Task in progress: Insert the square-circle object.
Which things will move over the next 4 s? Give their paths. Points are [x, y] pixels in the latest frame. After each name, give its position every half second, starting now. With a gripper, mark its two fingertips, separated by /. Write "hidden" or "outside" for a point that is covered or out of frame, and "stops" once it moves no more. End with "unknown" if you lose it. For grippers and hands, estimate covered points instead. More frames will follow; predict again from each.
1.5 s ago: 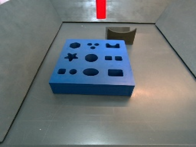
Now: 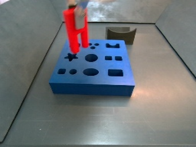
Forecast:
red square-circle peg: [77, 29] [66, 41] [66, 46] [60, 52] [59, 56] [62, 57] [62, 58] [63, 64] [61, 75]
blue block with shaped holes: [93, 66] [93, 66] [93, 66] [93, 66] [93, 66] [93, 66] [91, 65] [92, 67] [90, 72]
white robot gripper: [80, 28]/[74, 24] [66, 41]/[65, 37] [64, 46]/[67, 42] [57, 52]/[61, 48] [56, 56]/[60, 51] [59, 57]/[64, 52] [59, 58]/[64, 53] [61, 65]/[65, 60] [60, 76]/[63, 70]

